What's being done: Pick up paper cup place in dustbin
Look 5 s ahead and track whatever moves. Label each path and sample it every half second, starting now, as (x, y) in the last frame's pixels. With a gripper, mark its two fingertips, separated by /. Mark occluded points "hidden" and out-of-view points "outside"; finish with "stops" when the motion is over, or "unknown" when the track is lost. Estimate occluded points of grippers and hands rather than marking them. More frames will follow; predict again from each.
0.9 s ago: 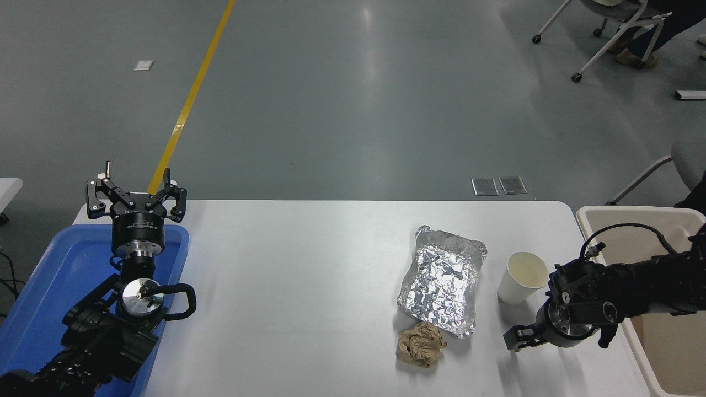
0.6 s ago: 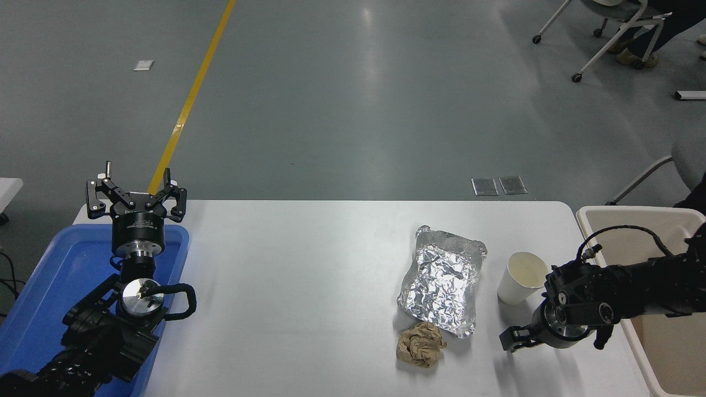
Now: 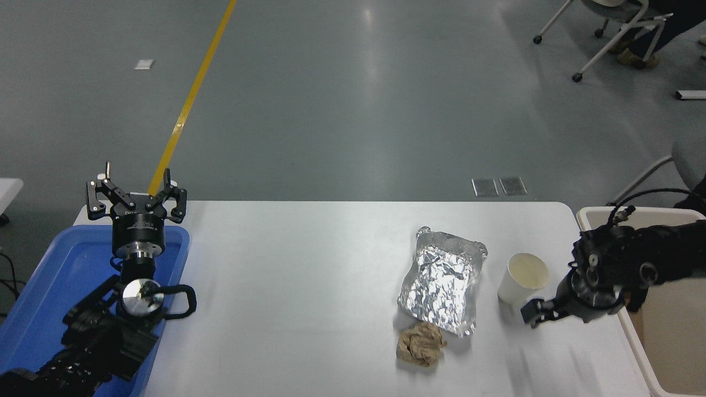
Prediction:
white paper cup: (522, 278) (522, 278) (522, 278) (522, 278) (522, 278) (522, 278) (522, 278) (527, 269) (581, 222) (624, 170) hidden
robot's right gripper: (532, 329)/(579, 323) (562, 247)/(620, 244) (553, 178)/(621, 168) (544, 184)/(605, 177) (539, 241)/(590, 236) (533, 263)/(575, 262) (535, 272)/(535, 272) (545, 263)/(545, 263) (601, 222)/(601, 222) (657, 152)/(657, 152) outside

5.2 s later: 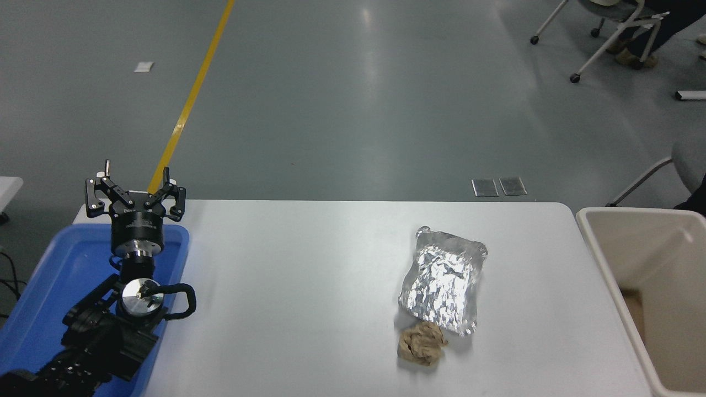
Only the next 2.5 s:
robot's right gripper: outside outside outside (685, 289)/outside (646, 222)/(699, 248) (545, 204)/(603, 206)

